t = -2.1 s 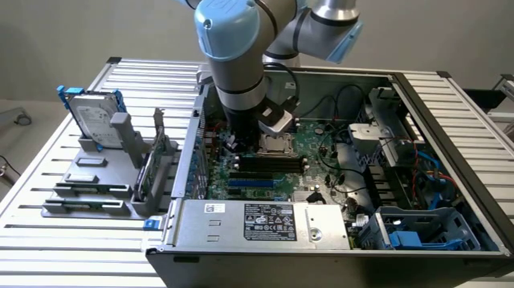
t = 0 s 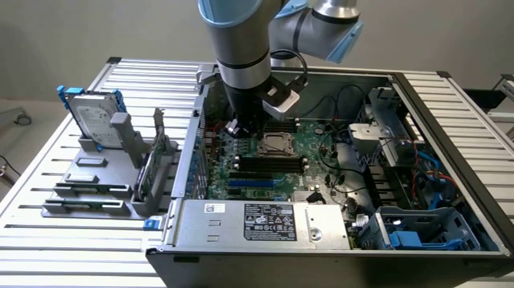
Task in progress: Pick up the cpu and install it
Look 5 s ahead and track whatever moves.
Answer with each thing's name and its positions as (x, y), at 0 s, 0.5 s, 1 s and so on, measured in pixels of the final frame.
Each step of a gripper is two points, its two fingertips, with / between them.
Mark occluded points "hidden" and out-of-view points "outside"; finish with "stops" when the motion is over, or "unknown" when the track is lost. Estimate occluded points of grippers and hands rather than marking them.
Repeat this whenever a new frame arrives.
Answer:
gripper: (259, 138)/(259, 138) (260, 139)/(260, 139) (261, 141)/(261, 141) (263, 141)/(263, 141) (263, 144)/(263, 144) (262, 147)/(262, 147) (260, 150)/(260, 150) stops

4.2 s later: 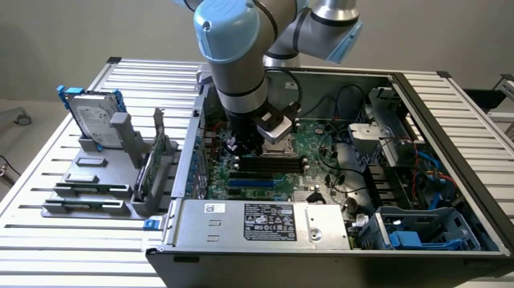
gripper: (258, 153)/(259, 153) (257, 153)/(257, 153) (257, 153)/(257, 153) (257, 153)/(257, 153) (256, 153)/(256, 153) (256, 154)/(256, 153) (256, 153)/(256, 153) (255, 154)/(256, 153) (255, 154)/(256, 153) (256, 149)/(256, 149) (255, 142)/(256, 142)

